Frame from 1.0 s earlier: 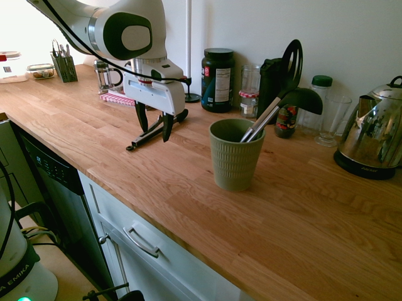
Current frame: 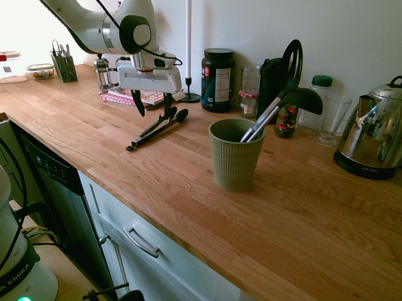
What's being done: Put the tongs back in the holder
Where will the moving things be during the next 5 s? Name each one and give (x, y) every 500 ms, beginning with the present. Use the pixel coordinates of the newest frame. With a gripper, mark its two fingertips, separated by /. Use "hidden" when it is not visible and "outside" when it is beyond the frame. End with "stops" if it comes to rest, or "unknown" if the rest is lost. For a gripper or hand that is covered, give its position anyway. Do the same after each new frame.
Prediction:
black and silver tongs: (160, 127) (160, 127) (159, 127) (156, 127) (157, 127) (163, 115) (175, 79) (188, 44) (217, 23) (246, 24) (266, 46)
gripper: (167, 116)/(145, 114) (166, 121)/(145, 119) (162, 119)/(144, 117) (158, 119)/(149, 119) (156, 121)/(154, 121) (162, 112)/(162, 112) (177, 72)/(177, 72) (181, 30)/(181, 30) outside (256, 14)/(256, 14) (265, 42)/(265, 42)

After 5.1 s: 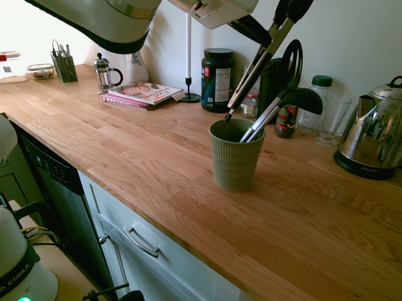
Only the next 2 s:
black and silver tongs: (269, 48) (278, 56) (268, 81) (258, 96) (253, 107)
black slotted spoon: (278, 96) (278, 97) (284, 101) stops
gripper: (268, 41)/(268, 41) (274, 50)/(274, 50) (263, 73)/(263, 73) (251, 90)/(251, 90) (245, 92)/(244, 92)

